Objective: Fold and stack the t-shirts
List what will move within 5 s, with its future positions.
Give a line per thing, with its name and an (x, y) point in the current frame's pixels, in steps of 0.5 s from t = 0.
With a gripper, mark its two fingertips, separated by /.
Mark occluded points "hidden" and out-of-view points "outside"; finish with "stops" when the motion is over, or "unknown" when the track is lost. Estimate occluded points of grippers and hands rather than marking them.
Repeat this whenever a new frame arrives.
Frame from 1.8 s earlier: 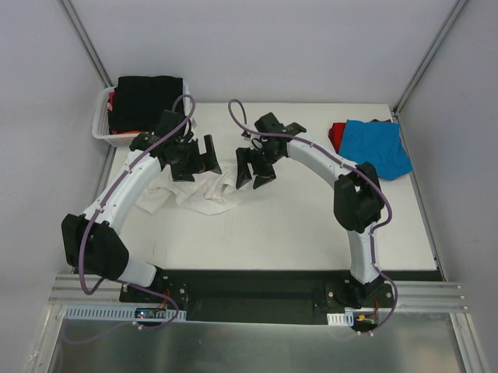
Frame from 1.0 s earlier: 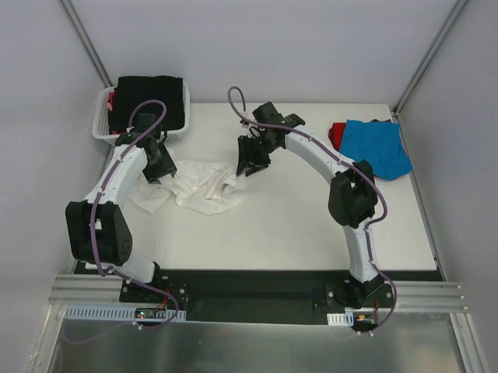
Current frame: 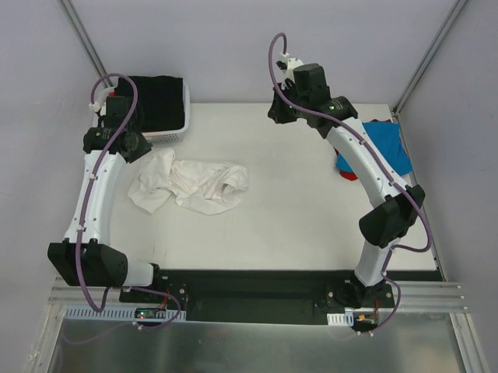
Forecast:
white t-shirt: (189, 183) (189, 183) (189, 183) (189, 183) (189, 183) (190, 182) (189, 184) (189, 185) (197, 183) (210, 169) (224, 155)
robot's left gripper: (139, 154)/(144, 151) (117, 146)/(118, 145) (130, 178)/(155, 161) (148, 179)/(165, 168) (159, 161)/(161, 160) (155, 153)/(156, 153) (158, 175)/(158, 175) (159, 177)/(160, 176) (157, 173)/(158, 172) (141, 132)/(142, 131) (123, 125)/(124, 124)
robot's right gripper: (270, 114)/(270, 114) (284, 95)/(287, 96) (266, 145)/(273, 145) (254, 182)/(269, 180) (243, 180)/(257, 178) (241, 182)/(256, 179) (232, 193)/(246, 190) (227, 186)/(238, 184) (241, 180)/(241, 180) (279, 135)/(280, 135) (314, 123)/(315, 123)

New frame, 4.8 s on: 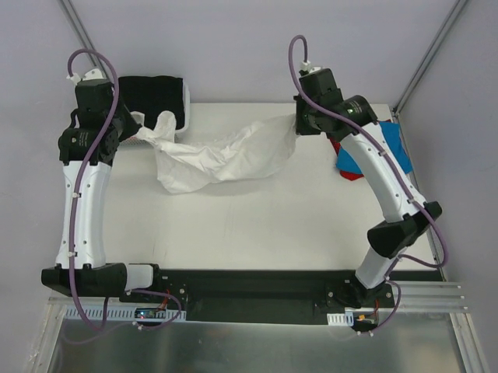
white t-shirt: (220, 155) (224, 161) (221, 180) (220, 203) (219, 223) (219, 235) (225, 228) (229, 220) (229, 204) stops
robot's left gripper: (132, 123)/(133, 122) (103, 130)/(104, 129) (90, 154)/(91, 154) (80, 186)/(81, 185) (44, 217)/(46, 216) (28, 228)/(31, 227) (83, 192)/(84, 191) (125, 167)/(126, 167) (140, 147)/(142, 146) (137, 132)/(162, 118) (165, 169)/(183, 161)
robot's right gripper: (301, 127)/(301, 127) (327, 118)/(327, 118) (340, 150)/(340, 150) (363, 156)/(364, 156) (390, 167)/(390, 167) (407, 178)/(408, 178) (373, 180)/(373, 180) (331, 165)/(332, 165) (310, 134)/(310, 134) (287, 133)/(305, 139) (285, 173)/(302, 177)

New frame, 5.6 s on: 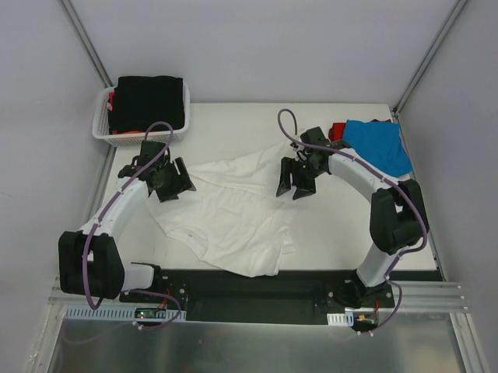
white t-shirt: (227, 205) (227, 205) (227, 205) (227, 205) (226, 202) (224, 199) (224, 199) (224, 199) (222, 204) (222, 212) (228, 220)
robot's left gripper: (179, 195)/(195, 188) (187, 193)/(198, 187) (194, 208)/(195, 207) (195, 226)/(196, 226) (185, 212)/(186, 212) (179, 184)/(180, 184) (188, 192)/(190, 191) (199, 215)/(205, 213) (204, 218)/(208, 216) (207, 210)/(210, 208) (207, 208)/(210, 207)
robot's right gripper: (278, 194)/(293, 197) (283, 196)/(291, 197) (276, 172)/(276, 172) (281, 160)/(281, 160) (290, 175)/(290, 175) (294, 196)/(294, 196) (290, 180)/(298, 182) (302, 174)/(314, 177) (305, 183)/(305, 183) (301, 201)/(301, 201) (311, 223)/(311, 223)

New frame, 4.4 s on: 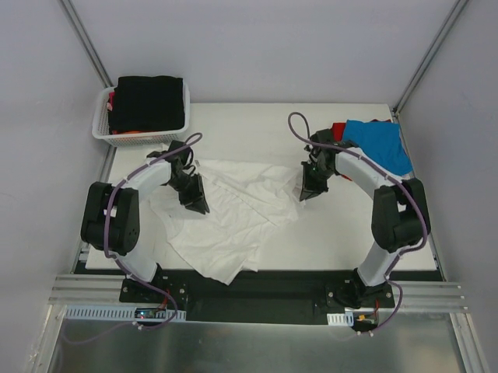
white t-shirt: (220, 210) (227, 219) (232, 221) (232, 221) (232, 221) (232, 221) (232, 221) (232, 221) (233, 221) (236, 219) (242, 215)
robot's right gripper: (302, 199)/(302, 199) (309, 219)/(309, 219) (303, 224)/(321, 225) (286, 237)/(301, 236) (282, 247)/(297, 244) (279, 254)/(294, 251) (281, 251)/(287, 250) (275, 246)/(284, 244) (281, 245)/(281, 245) (280, 198)/(280, 198) (300, 160)/(300, 160)

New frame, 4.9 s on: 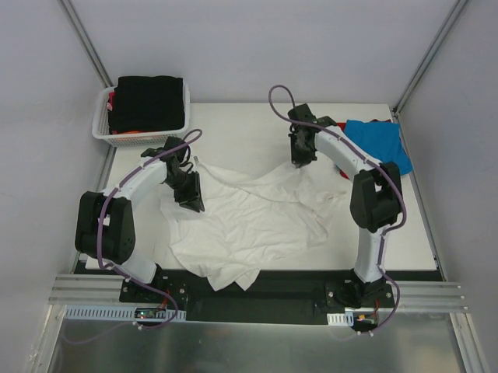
white t-shirt: (241, 216) (246, 209) (248, 206) stops
robot's right gripper: (299, 166)/(299, 166) (308, 144)/(308, 144) (314, 130)/(314, 130) (305, 140)/(325, 146) (319, 189)/(338, 192) (319, 212)/(338, 215) (312, 210)/(326, 211) (317, 201)/(320, 201) (326, 195)/(326, 195) (350, 218)/(350, 218) (347, 223)/(374, 228)

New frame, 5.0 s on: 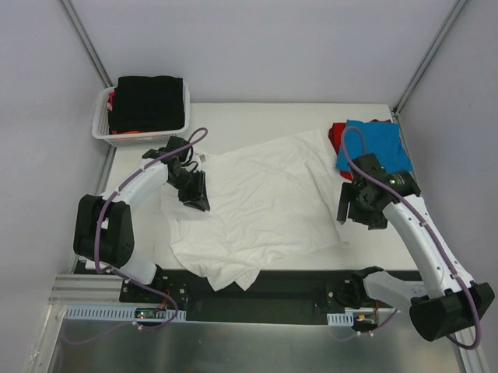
robot's left gripper: (206, 209)/(210, 208) (209, 213)/(209, 213) (199, 219)/(200, 219) (185, 198)/(186, 198) (176, 190)/(176, 190) (206, 215)/(206, 215) (198, 238)/(199, 238) (210, 197)/(210, 197) (210, 183)/(211, 183) (212, 170)/(213, 169) (209, 169)/(210, 169)
robot's right gripper: (344, 222)/(369, 226) (313, 210)/(322, 211) (306, 203)/(316, 203) (307, 188)/(317, 188) (309, 188)/(321, 187) (309, 209)/(326, 208) (310, 213)/(327, 212) (320, 198)/(320, 198) (326, 219)/(326, 219) (317, 219)/(317, 219) (321, 224)/(321, 224)

